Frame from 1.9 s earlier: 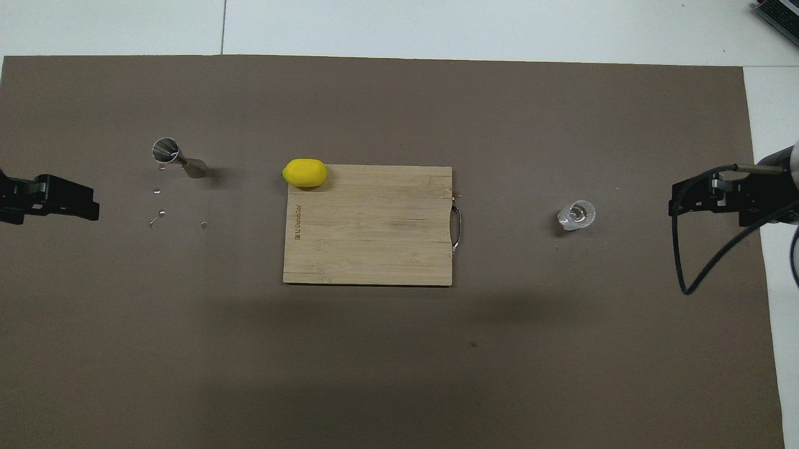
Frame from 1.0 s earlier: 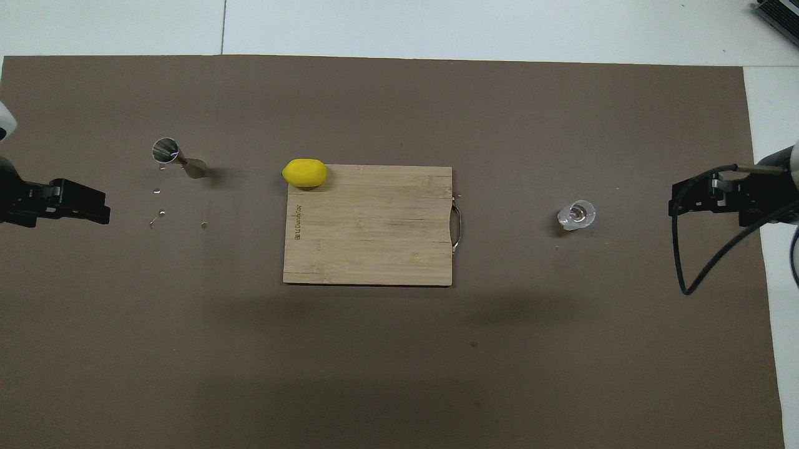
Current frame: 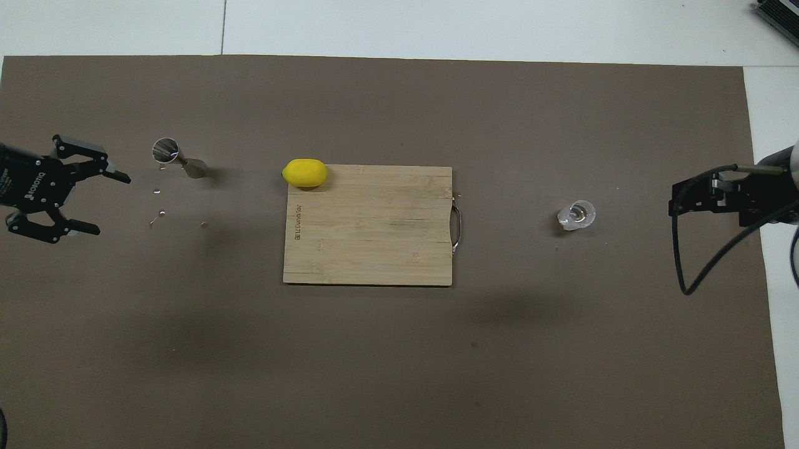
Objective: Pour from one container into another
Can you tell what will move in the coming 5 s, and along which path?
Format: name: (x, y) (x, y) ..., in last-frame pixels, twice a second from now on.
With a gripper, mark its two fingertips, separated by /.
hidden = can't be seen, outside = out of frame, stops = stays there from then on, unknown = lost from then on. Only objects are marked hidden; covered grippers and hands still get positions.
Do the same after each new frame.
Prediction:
metal jigger: (177, 157) (177, 157) (177, 157) (177, 157) (177, 157) (177, 157) (179, 157) (189, 150) (272, 161) (356, 172) (418, 182)
robot's left gripper: (126, 177)/(99, 226) (122, 141)/(134, 190) (132, 144)/(151, 182) (141, 137)/(163, 172) (153, 134)/(176, 168) (158, 140)/(178, 167) (165, 143)/(177, 160) (170, 130)/(182, 148) (289, 119)/(298, 144) (396, 148)/(407, 172) (413, 168)/(425, 190)
robot's right gripper: (741, 218)/(674, 209) (741, 218)/(674, 209) (741, 218)/(674, 209) (732, 217)/(665, 209) (726, 213)/(658, 207) (726, 214)/(658, 207) (726, 218)/(658, 209) (724, 219)/(659, 206) (692, 207)/(643, 168) (652, 202)/(629, 154) (624, 211)/(613, 166)

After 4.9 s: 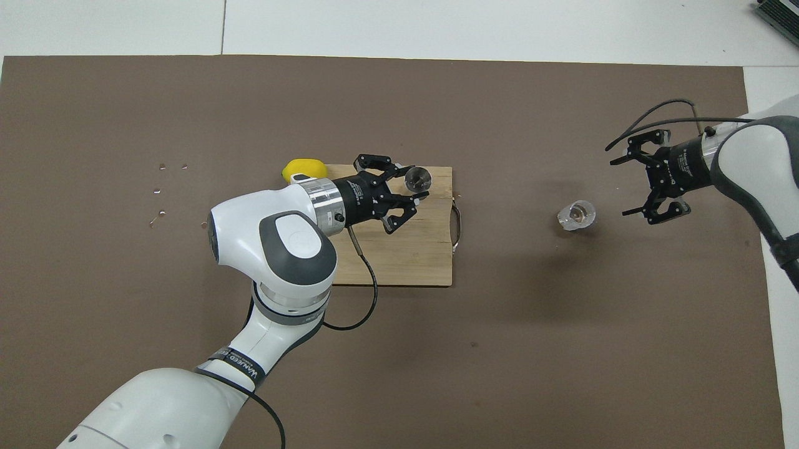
small clear glass: (576, 216) (576, 216) (576, 216) (576, 216) (576, 216) (576, 216) (577, 214) (558, 186) (519, 160) (485, 153) (461, 155)
robot's left gripper: (413, 168)/(424, 190) (414, 169)/(425, 191) (419, 173)/(431, 195) (418, 174)/(430, 198) (412, 156)/(433, 202) (360, 134)/(369, 188) (243, 109)/(241, 166) (174, 108)/(154, 159) (138, 141)/(89, 170) (115, 197)/(52, 203) (93, 216)/(21, 219)
robot's right gripper: (626, 210)/(614, 165) (618, 224)/(611, 182) (597, 238)/(591, 197) (586, 238)/(581, 196) (581, 238)/(576, 196) (576, 231)/(573, 203) (579, 222)/(576, 200) (558, 199)/(558, 176) (520, 177)/(522, 154) (487, 171)/(492, 147) (467, 171)/(471, 148)

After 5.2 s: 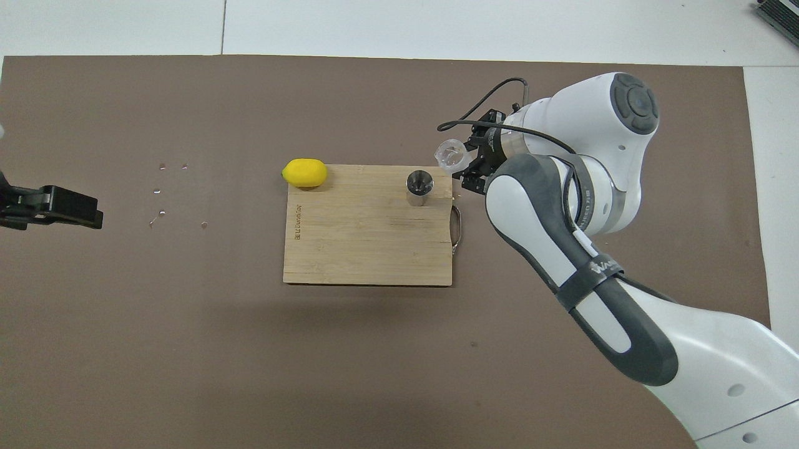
small clear glass: (451, 156) (450, 155) (434, 164) (438, 167) (440, 171) (438, 175) (436, 177) (436, 178) hidden hidden (437, 175)

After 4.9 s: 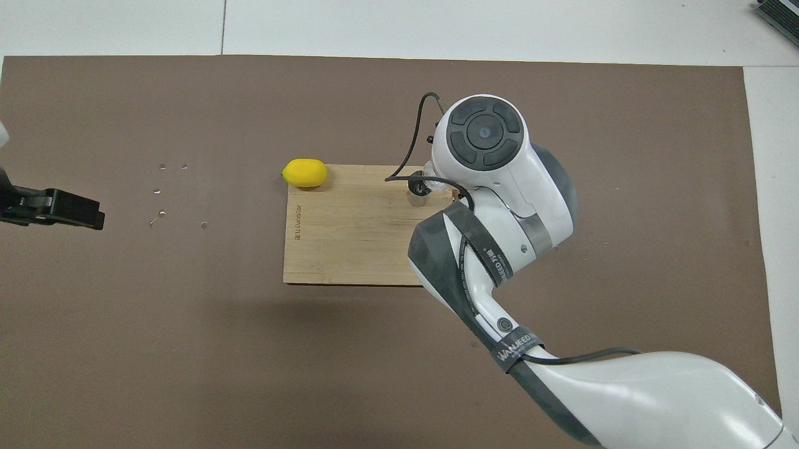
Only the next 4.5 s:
small clear glass: (436, 176) (441, 172) (456, 161) (515, 154) (547, 168) (564, 191) (571, 206) stops
robot's right gripper: (460, 181)/(451, 156) (463, 177)/(458, 151) (482, 168)/(480, 143) (520, 171)/(518, 146) (565, 187)/(564, 164) (577, 205)/(575, 183) (569, 219)/(567, 197) (580, 223)/(577, 181) (603, 223)/(590, 179) (616, 216)/(577, 184)

